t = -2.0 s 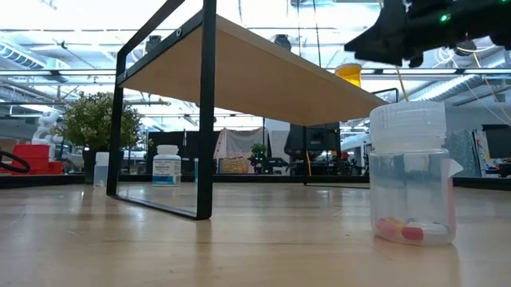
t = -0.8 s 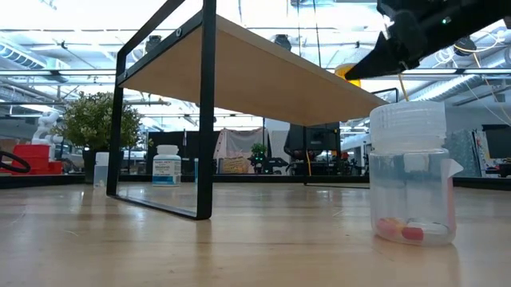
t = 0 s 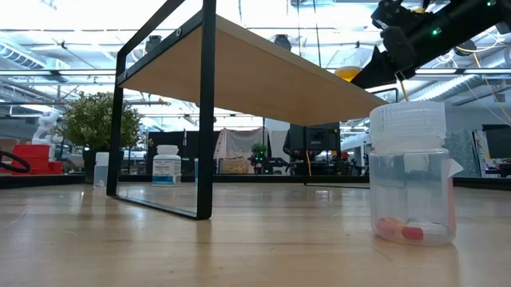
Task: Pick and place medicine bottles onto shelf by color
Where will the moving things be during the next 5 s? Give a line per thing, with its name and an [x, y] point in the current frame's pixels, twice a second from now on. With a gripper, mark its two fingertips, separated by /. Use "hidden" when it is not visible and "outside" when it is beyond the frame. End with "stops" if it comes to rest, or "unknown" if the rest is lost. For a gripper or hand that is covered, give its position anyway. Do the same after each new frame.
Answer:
robot's left gripper: outside outside outside outside outside [117, 13]/[110, 4] [99, 75]/[102, 71] [106, 112]/[113, 109] [101, 135]/[115, 132] [106, 152]/[119, 150] [107, 165]/[118, 168]
robot's right gripper: [347, 86]/[348, 86] [359, 79]/[359, 80] [365, 77]/[365, 77] [366, 46]/[366, 47] [368, 36]/[367, 38] [369, 30]/[369, 32] [372, 27]/[371, 29] [369, 20]/[368, 21] [367, 15]/[366, 16] stops

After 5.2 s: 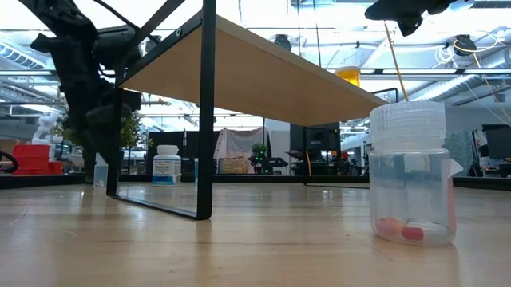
clear bottle with white cap: [103, 170] [103, 170] [110, 165] hidden hidden hidden hidden [259, 41] [268, 32] [279, 21] [284, 16]
robot's left gripper: [108, 166]/[116, 168] [109, 166]/[115, 167] [114, 160]/[119, 161] [137, 107]/[141, 104] [166, 63]/[171, 57] [214, 43]/[214, 37] [246, 19]/[241, 16] [261, 39]/[250, 40] [268, 33]/[258, 35] [284, 10]/[269, 19] outside/[275, 8]
robot's right gripper: [366, 12]/[365, 14] [366, 12]/[365, 14] [366, 12]/[365, 14] [366, 13]/[365, 14] [366, 13]/[365, 14] [367, 14]/[366, 16] [367, 15]/[366, 16] [367, 15]/[366, 16] [332, 13]/[332, 15] [296, 14]/[302, 23] [279, 17]/[285, 25]

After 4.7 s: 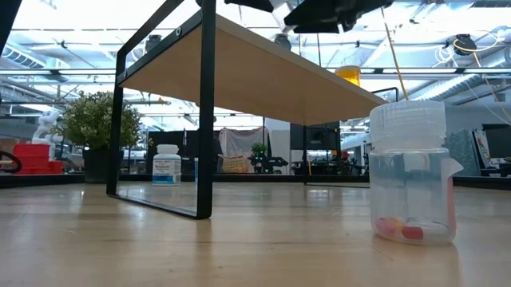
clear bottle with white cap: [283, 17] [284, 16] [284, 16] [284, 17] [287, 18] [287, 18] [287, 18] [287, 18] [287, 18] [285, 19] [280, 26]
robot's left gripper: [290, 1]/[274, 11] outside/[275, 9] outside/[275, 7] outside/[275, 4] [286, 9]/[282, 6] [288, 9]/[286, 6] [287, 11]/[285, 8] [287, 11]/[286, 7] [287, 10]/[286, 8] [285, 12]/[282, 10] [279, 23]/[274, 22]
robot's right gripper: [288, 21]/[296, 31] [280, 18]/[285, 24] [281, 19]/[284, 23] [280, 18]/[284, 23] [285, 26]/[291, 29] [285, 24]/[292, 28] [285, 24]/[292, 28] [285, 24]/[292, 28] [285, 24]/[292, 28] [289, 13]/[297, 20] outside/[333, 6]

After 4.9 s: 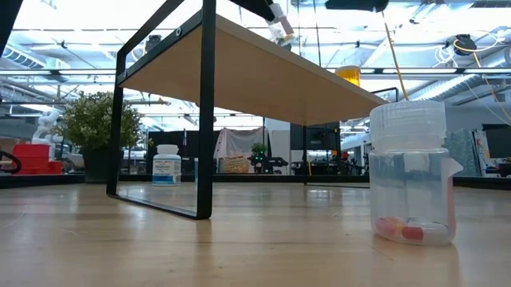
clear bottle with white cap: [280, 24] [277, 37] hidden hidden hidden hidden hidden hidden hidden hidden hidden
robot's left gripper: [280, 20]/[274, 20] [276, 32]/[270, 31] [276, 65]/[269, 66] [279, 85]/[272, 86] [279, 86]/[272, 86] [284, 85]/[274, 85] [288, 80]/[278, 81] [275, 34]/[270, 35] outside outside outside
robot's right gripper: outside/[325, 8] outside/[348, 6] outside/[349, 9] outside/[349, 9] outside/[349, 9] outside/[349, 9] [346, 0]/[349, 9] [346, 0]/[349, 10] outside/[343, 15] outside outside

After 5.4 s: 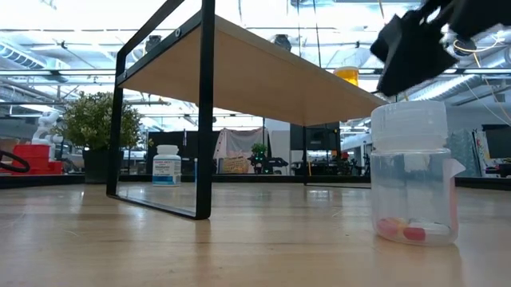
clear bottle with red capsules: [413, 174] [413, 174] [414, 174] [412, 172] [399, 163] [390, 63] hidden [321, 16] [311, 51] [312, 72] [311, 76]
robot's right gripper: [434, 13]/[379, 75] [441, 64]/[365, 107] [421, 77]/[356, 112] [405, 88]/[365, 108] [386, 81]/[353, 102] outside/[350, 35] outside outside [311, 29]/[309, 39] [311, 55]/[309, 64] [310, 56]/[308, 64]

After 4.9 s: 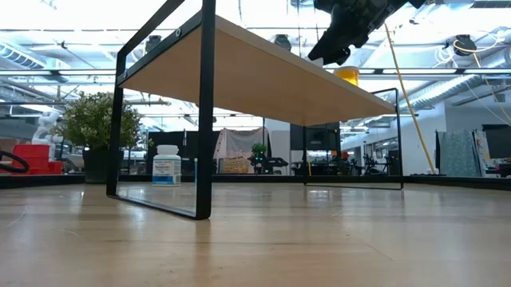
robot's left gripper: outside outside outside outside outside outside outside [179, 32]/[177, 28] [183, 68]/[182, 66] [174, 105]/[176, 105] [171, 108]/[173, 107]
robot's right gripper: [310, 56]/[308, 64] [312, 56]/[309, 66] [315, 62]/[312, 70] [317, 65]/[313, 73] [319, 51]/[315, 59] [331, 13]/[326, 25] outside outside/[338, 1] [336, 8]/[331, 12] [323, 5]/[321, 7] [323, 5]/[321, 7]

